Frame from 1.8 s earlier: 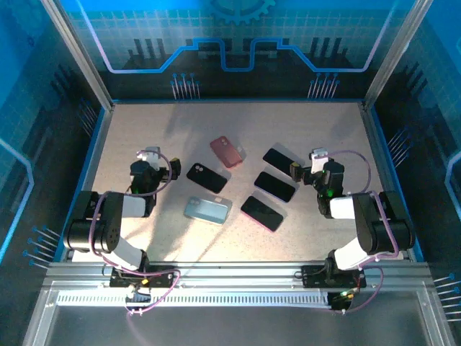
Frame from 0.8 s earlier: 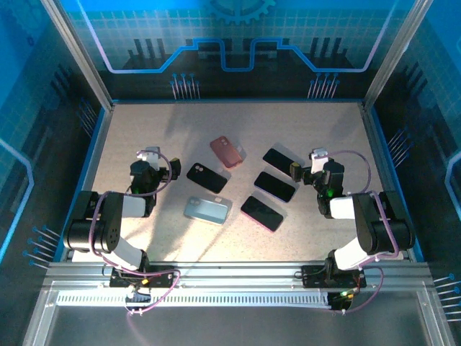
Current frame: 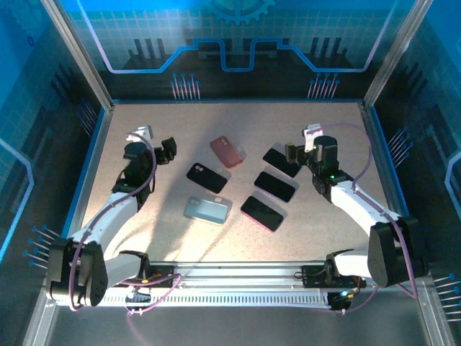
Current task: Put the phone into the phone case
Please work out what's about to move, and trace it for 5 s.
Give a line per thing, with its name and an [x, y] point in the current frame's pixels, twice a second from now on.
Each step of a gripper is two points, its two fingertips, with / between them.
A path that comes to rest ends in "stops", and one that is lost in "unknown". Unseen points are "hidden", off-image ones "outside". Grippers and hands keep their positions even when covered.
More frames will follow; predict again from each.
black phone with blue edge: [274, 187] [274, 187] [274, 187] [274, 187] [272, 188] [270, 189] [270, 189] [269, 189] [268, 188] [265, 183] [262, 180]
robot's left gripper: [148, 142]/[169, 139] [175, 166]/[191, 161] [180, 173]/[195, 168] [182, 175]/[196, 169] [182, 178]/[196, 172] [182, 179]/[197, 173] [182, 181]/[196, 175] [182, 182]/[196, 176] [186, 186]/[200, 181] [206, 182]/[218, 178] [229, 176]/[239, 172]
robot's right gripper: [292, 145]/[317, 140] [282, 175]/[306, 172] [275, 181]/[297, 179] [272, 183]/[293, 182] [267, 193]/[289, 192] [262, 191]/[285, 184] [262, 193]/[284, 184] [261, 194]/[279, 185] [263, 193]/[277, 186] [259, 186]/[273, 179] [255, 184]/[269, 178]

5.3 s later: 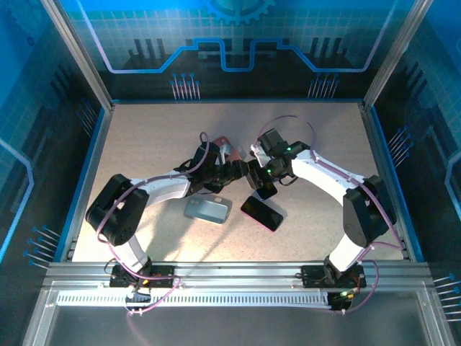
black phone with blue edge: [261, 180] [259, 180] [258, 182] [259, 169] [259, 151] [263, 153] [265, 152] [264, 150] [265, 156] [266, 161] [264, 165]
robot's left gripper: [241, 175]/[250, 171] [247, 173]/[252, 170] [252, 172]/[252, 171] [251, 159]/[251, 158] [248, 146]/[248, 145] [248, 150]/[249, 150] [253, 149]/[253, 148] [247, 153]/[250, 148] [225, 151]/[231, 144] [188, 167]/[198, 160] [180, 173]/[189, 167]
robot's right gripper: [253, 183]/[267, 177] [252, 183]/[265, 178] [248, 182]/[264, 175] [265, 177]/[281, 179] [268, 170]/[278, 177] [271, 161]/[276, 168] [273, 160]/[275, 164] [272, 158]/[273, 159] [275, 163]/[276, 163] [276, 167]/[277, 168] [275, 169]/[276, 170]

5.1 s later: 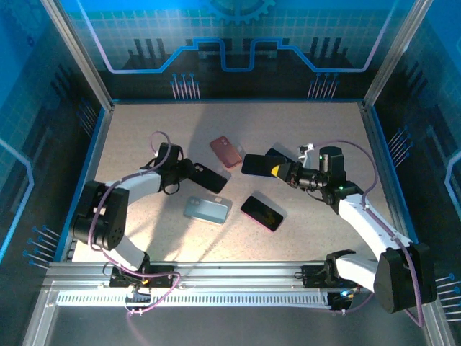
black phone with blue edge: [264, 166] [251, 170] [238, 175] [229, 175] [222, 173] [218, 172] [217, 172] [216, 172] [216, 174] [217, 177] [218, 179]
black phone case: [207, 178] [211, 178] [215, 177] [216, 177] [216, 177] [216, 176] [215, 175] [214, 174] [215, 176] [216, 179] [216, 180]
robot's left gripper: [181, 173]/[190, 168] [190, 170]/[197, 166] [195, 179]/[201, 175] [191, 173]/[196, 169] [191, 175]/[196, 171] [194, 175]/[198, 171] [195, 175]/[199, 171] [195, 175]/[199, 171] [195, 175]/[199, 172] [197, 176]/[201, 173] [199, 176]/[203, 173]
robot's right gripper: [274, 171]/[275, 172] [262, 181]/[263, 182] [247, 183]/[248, 183] [235, 171]/[236, 171] [229, 173]/[230, 173] [228, 173]/[229, 174] [223, 173]/[224, 174] [223, 173]/[224, 174] [222, 174]/[225, 176] [220, 180]/[231, 185] [219, 179]/[235, 185]

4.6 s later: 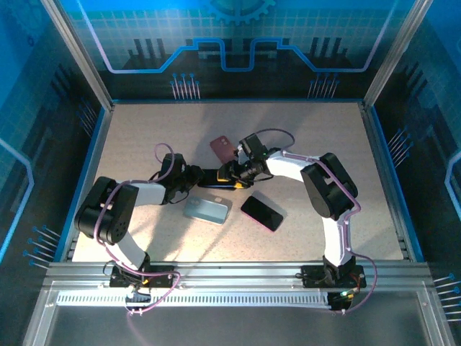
robot's right gripper: [219, 180]/[231, 185] [220, 179]/[236, 185] [222, 178]/[238, 184] [236, 182]/[236, 182] [234, 188]/[235, 188] [234, 189]/[235, 189] [234, 188]/[235, 188] [233, 185]/[233, 185] [233, 188]/[234, 188] stops

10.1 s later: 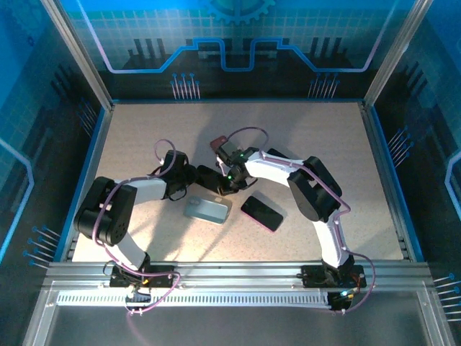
robot's left gripper: [192, 176]/[195, 174] [196, 176]/[200, 173] [197, 176]/[201, 173] [197, 176]/[201, 174] [198, 175]/[202, 173] [201, 173]/[205, 170] [201, 173]/[205, 170] [202, 173]/[206, 171] [205, 172]/[207, 170] stops
robot's right gripper: [224, 197]/[225, 197] [227, 199]/[228, 199] [226, 190]/[226, 190] [223, 201]/[224, 201] [224, 201]/[224, 201] [229, 191]/[230, 191] [234, 187]/[234, 187] [234, 188]/[235, 188] [234, 192]/[234, 192] stops

